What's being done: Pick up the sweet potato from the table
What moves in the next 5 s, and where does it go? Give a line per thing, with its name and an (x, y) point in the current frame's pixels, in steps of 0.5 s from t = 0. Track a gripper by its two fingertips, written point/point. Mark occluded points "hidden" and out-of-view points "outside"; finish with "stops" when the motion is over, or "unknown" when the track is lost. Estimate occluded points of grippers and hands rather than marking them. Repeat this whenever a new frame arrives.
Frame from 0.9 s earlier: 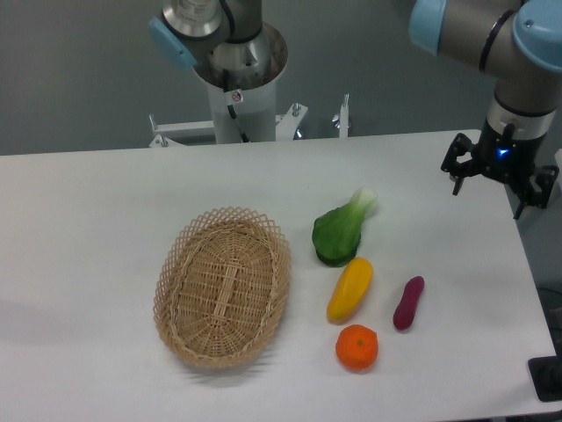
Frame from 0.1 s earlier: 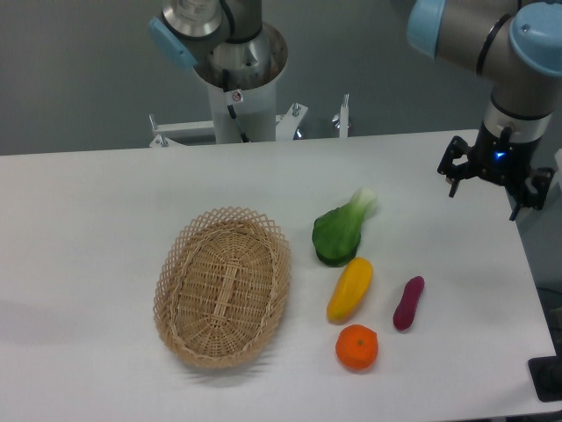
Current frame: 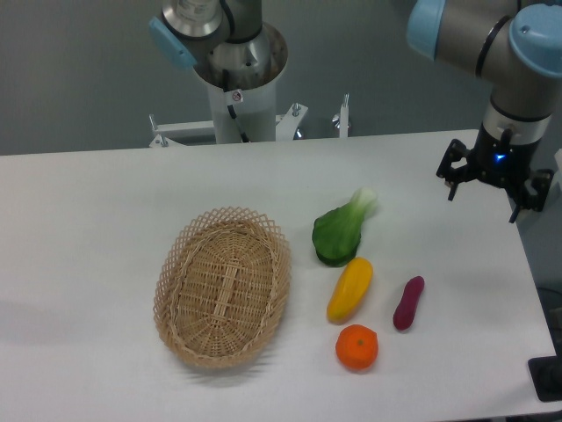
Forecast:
purple sweet potato: (408, 302) (408, 302) (408, 302) (408, 302) (408, 302) (408, 302) (410, 303) (418, 303) (425, 304) (433, 287) (450, 241)
gripper: (511, 215)/(455, 195) (503, 249)/(445, 235) (487, 296)/(431, 281) (467, 300)/(418, 282) (443, 295)/(398, 275) (438, 302)/(393, 282) (431, 310)/(387, 292) (421, 309)/(399, 299) (429, 310)/(414, 303) (444, 293)/(427, 285) (466, 241)/(447, 233)

